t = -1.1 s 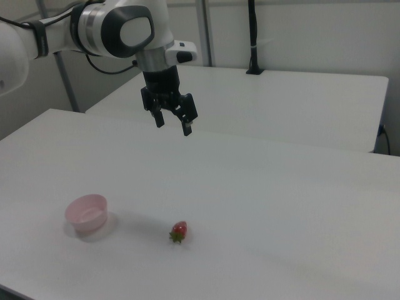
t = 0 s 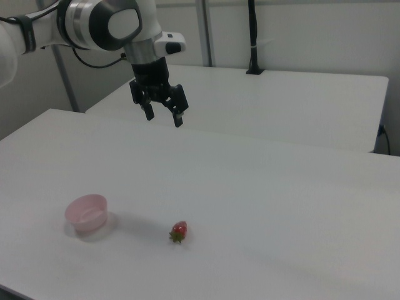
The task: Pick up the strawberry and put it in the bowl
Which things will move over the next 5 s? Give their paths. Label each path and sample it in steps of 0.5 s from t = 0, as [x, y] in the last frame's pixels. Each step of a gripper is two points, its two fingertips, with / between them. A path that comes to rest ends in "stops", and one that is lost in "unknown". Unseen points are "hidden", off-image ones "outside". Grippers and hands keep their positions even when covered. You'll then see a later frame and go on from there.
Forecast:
red strawberry: [179, 232] [179, 232] [179, 232] [179, 232] [179, 232] [178, 232] [177, 232] [176, 231] [179, 216] [155, 211] [121, 209]
gripper: [179, 125]/[153, 119] [177, 124]/[151, 118] [177, 124]/[151, 118] [171, 130]/[144, 125] [168, 155]/[140, 152] [180, 188]/[152, 188] [186, 214]/[160, 216] [187, 229]/[168, 232] [188, 224]/[174, 226] [162, 171]/[148, 172] [98, 180]/[85, 181]

